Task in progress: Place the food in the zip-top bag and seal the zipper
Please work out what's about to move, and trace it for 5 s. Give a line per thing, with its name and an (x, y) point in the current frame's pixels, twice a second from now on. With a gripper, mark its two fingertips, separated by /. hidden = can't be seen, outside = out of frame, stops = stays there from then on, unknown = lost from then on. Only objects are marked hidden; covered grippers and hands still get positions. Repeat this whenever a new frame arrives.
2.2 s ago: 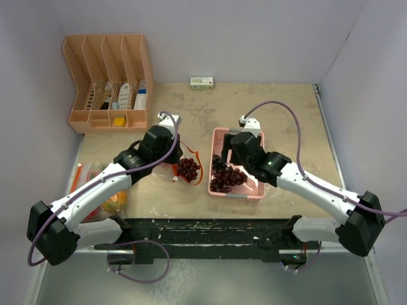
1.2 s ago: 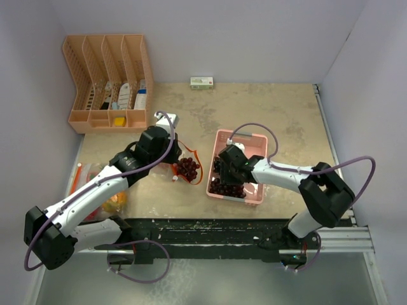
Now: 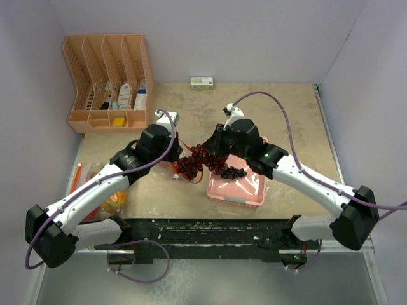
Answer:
clear zip-top bag with orange zipper: (177, 163) (177, 164) (179, 160) (187, 155) (190, 153) (191, 150) (191, 143) (192, 137) (189, 137) (169, 166) (176, 159)
small red grape bunch: (187, 168) (184, 170) (186, 169) (191, 159) (192, 158) (191, 155) (190, 149) (190, 144) (186, 144) (166, 171) (178, 162)
large red grape bunch: (209, 159) (194, 167) (196, 171) (198, 158) (198, 155) (197, 153) (198, 150) (199, 147) (194, 149) (156, 173) (163, 170)
robot's left gripper: (182, 149)/(182, 149) (185, 149)/(185, 149) (187, 144)/(187, 144) (191, 148)/(191, 148) (191, 154)/(191, 154) (189, 157)/(189, 157) (186, 157)/(186, 157) (184, 157)/(184, 157) (162, 138)/(162, 138) (169, 153)/(169, 153) (177, 140)/(177, 140)
robot's right gripper: (204, 145)/(206, 145) (187, 151)/(189, 151) (193, 159)/(195, 159) (196, 141)/(198, 141) (189, 138)/(191, 139) (183, 140)/(198, 141) (200, 147)/(210, 147) (205, 157)/(205, 157) (198, 115)/(198, 115) (205, 154)/(220, 149) (220, 173)/(237, 168)

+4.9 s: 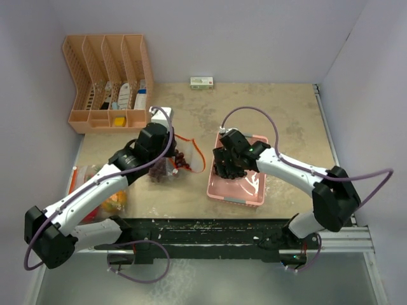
clear zip-top bag with orange zipper: (176, 159) (182, 159) (189, 159) (189, 160) (189, 161) (190, 161) (192, 163) (192, 163) (193, 163) (194, 162) (195, 161)
small red grape bunch: (177, 162) (185, 163) (194, 164) (195, 165) (195, 166) (194, 168) (190, 170) stops
large red grape bunch: (162, 170) (176, 168) (191, 167) (192, 168) (193, 168) (192, 169) (192, 170) stops
black grape bunch: (229, 171) (230, 168) (231, 165) (214, 155) (195, 143) (192, 153) (191, 165) (191, 166) (192, 166) (194, 165) (195, 164)
robot's left gripper: (176, 142)/(176, 142) (178, 150)/(178, 150) (182, 151)/(182, 151) (182, 151)/(182, 151) (183, 150)/(183, 150) (180, 148)/(184, 149) (156, 142)/(178, 148) (159, 172)/(171, 179) (166, 176)/(177, 183) (169, 173)/(180, 179) (171, 164)/(183, 173)
robot's right gripper: (220, 172)/(237, 167) (216, 171)/(231, 164) (226, 165)/(226, 165) (209, 137)/(209, 137) (189, 143)/(190, 143) (188, 157)/(198, 152) (191, 158)/(205, 152) (175, 155)/(185, 144) (177, 165)/(180, 162) (178, 145)/(180, 144) (183, 135)/(184, 135)

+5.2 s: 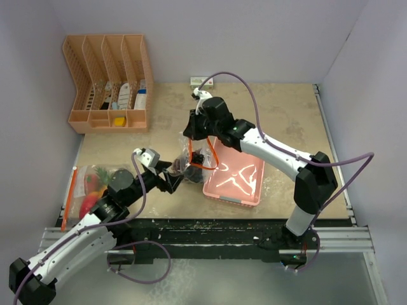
clear zip-top bag with orange zipper: (196, 160) (196, 160) (196, 160) (196, 160) (196, 160) (197, 159) (198, 157) (193, 161) (184, 171) (178, 177) (176, 180)
small red grape bunch: (188, 172) (188, 172) (188, 172) (189, 172) (189, 172) (190, 170) (191, 168) (186, 173) (176, 185) (170, 192) (168, 193)
large red grape bunch: (193, 173) (193, 173) (193, 173) (194, 173) (194, 173) (194, 171) (195, 170) (190, 173) (181, 183) (176, 188) (174, 189)
black grape bunch: (196, 164) (196, 164) (196, 164) (196, 164) (196, 164) (196, 163) (196, 161) (192, 163) (184, 172) (180, 178) (178, 180)
robot's left gripper: (173, 163)/(186, 174) (175, 161)/(190, 177) (178, 159)/(189, 172) (187, 158)/(198, 173) (184, 158)/(194, 170) (184, 156)/(193, 166) (189, 161)/(189, 161) (182, 159)/(182, 159) (173, 167)/(173, 167) (167, 171)/(167, 171) (164, 171)/(164, 171)
robot's right gripper: (184, 133)/(185, 133) (182, 131)/(182, 131) (182, 132)/(182, 132) (182, 132)/(182, 131) (182, 131)/(183, 131) (182, 131)/(183, 131) (183, 131)/(183, 131) (202, 134)/(211, 126) (189, 157)/(188, 146) (175, 167)/(171, 157) (165, 173)/(161, 164)

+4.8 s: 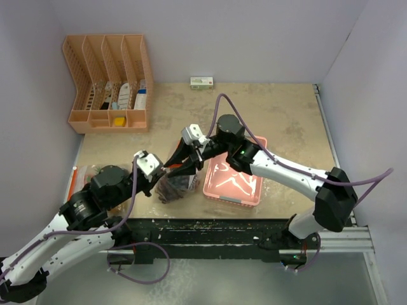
clear zip-top bag with orange zipper: (177, 179) (175, 181) (175, 182) (176, 180) (177, 178) (179, 178) (180, 178) (181, 179) (176, 181) (171, 179) (177, 167)
small red grape bunch: (170, 192) (166, 195) (165, 195) (165, 194) (165, 194) (168, 193) (168, 193) (170, 193) (166, 195) (158, 193) (162, 178)
black grape bunch: (179, 180) (177, 180) (176, 180) (175, 178) (174, 177) (179, 175) (182, 177) (182, 177) (178, 177) (172, 176) (175, 169)
robot's left gripper: (166, 171)/(166, 171) (164, 171)/(164, 171) (163, 171)/(163, 171) (162, 171)/(162, 171) (156, 167)/(156, 168) (172, 164)/(180, 177) (177, 160)/(183, 168) (181, 165)/(181, 165) (173, 165)/(173, 165) (157, 163)/(157, 163) (138, 157)/(138, 157)
robot's right gripper: (167, 175)/(164, 167) (161, 170)/(158, 161) (160, 170)/(158, 164) (160, 167)/(160, 166) (174, 155)/(174, 154) (175, 158)/(175, 157) (176, 160)/(175, 159) (177, 162)/(176, 161) (174, 159)/(174, 158) (178, 154)/(178, 153) (192, 144)/(192, 143)

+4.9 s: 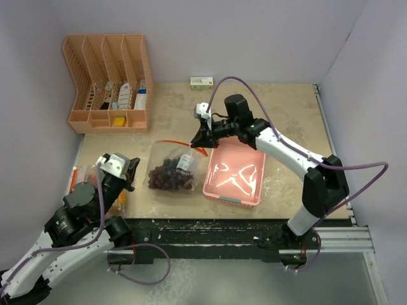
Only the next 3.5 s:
clear zip-top bag with orange zipper: (176, 166) (181, 170) (184, 174) (186, 176) (185, 171) (177, 169) (171, 165) (168, 154)
small red grape bunch: (160, 179) (167, 178) (171, 178) (173, 177) (172, 174) (162, 176) (157, 174) (153, 166)
large red grape bunch: (175, 180) (179, 183) (182, 184) (183, 183) (182, 179) (175, 178) (170, 175) (167, 166)
black grape bunch: (174, 168) (179, 173) (184, 175) (186, 177) (187, 174) (179, 172) (174, 169) (169, 158)
robot's left gripper: (140, 158)/(140, 158) (165, 140)/(179, 158) (184, 140)/(188, 161) (189, 155)/(189, 157) (181, 155)/(181, 155) (170, 153)/(170, 153) (164, 153)/(164, 153) (156, 132)/(161, 136)
robot's right gripper: (190, 145)/(190, 144) (192, 148)/(192, 147) (196, 157)/(196, 156) (198, 160)/(198, 159) (195, 154)/(195, 153) (201, 148)/(201, 147) (204, 143)/(204, 142) (204, 130)/(216, 116)

